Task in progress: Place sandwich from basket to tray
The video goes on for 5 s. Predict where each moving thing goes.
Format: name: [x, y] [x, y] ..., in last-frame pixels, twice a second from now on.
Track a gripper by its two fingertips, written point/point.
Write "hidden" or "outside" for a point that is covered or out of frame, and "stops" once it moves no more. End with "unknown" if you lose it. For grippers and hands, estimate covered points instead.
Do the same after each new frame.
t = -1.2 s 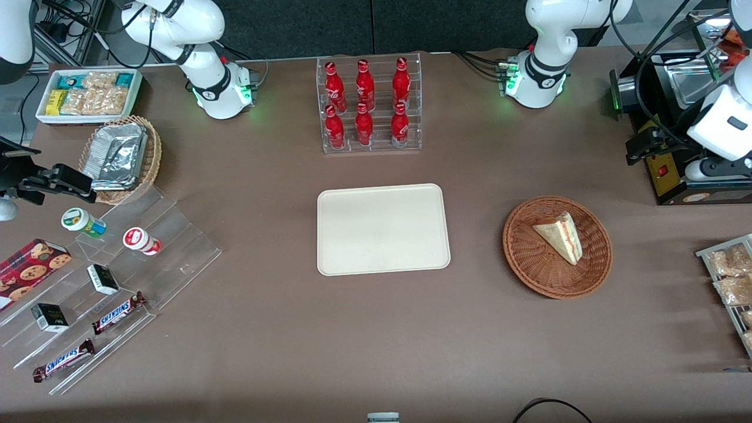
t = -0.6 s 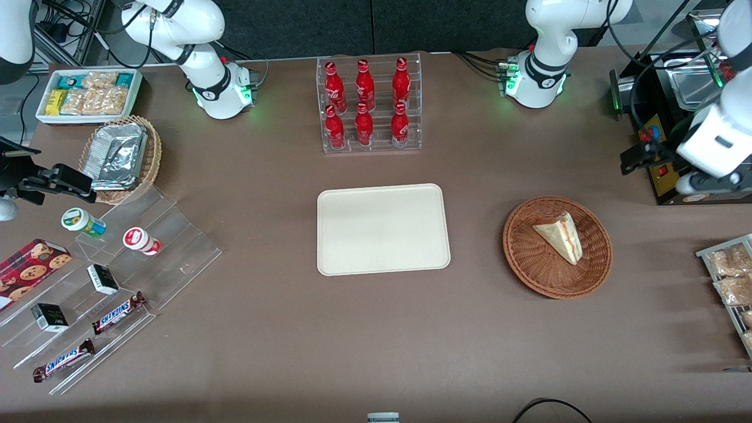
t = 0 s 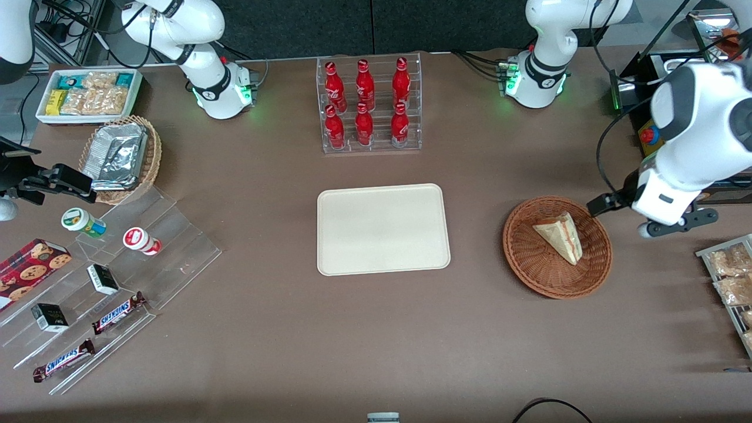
triangular sandwich: [562, 236] [562, 236] [562, 236] [562, 236] [562, 236] [524, 237] [481, 237] [419, 236] [389, 233] stops
gripper: [592, 214]/[629, 204] [569, 237]/[596, 219] [556, 236]/[578, 216] [551, 234]/[569, 219] [556, 227]/[561, 223] [553, 221]/[558, 218] [475, 214]/[480, 212] [412, 219]/[417, 218] [385, 212]/[390, 212] [386, 218]/[391, 217] [379, 217]/[395, 216]

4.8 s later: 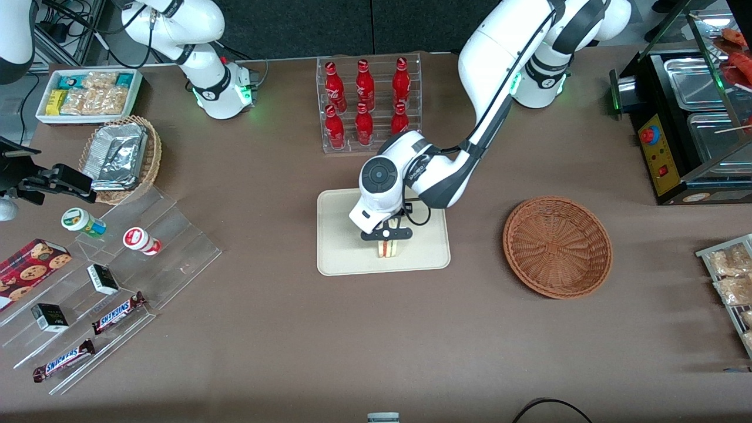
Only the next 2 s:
gripper: [386, 217]/[391, 217] [372, 219]/[398, 217] [397, 229]/[431, 229] [462, 243]/[500, 242] [530, 240]/[569, 241]

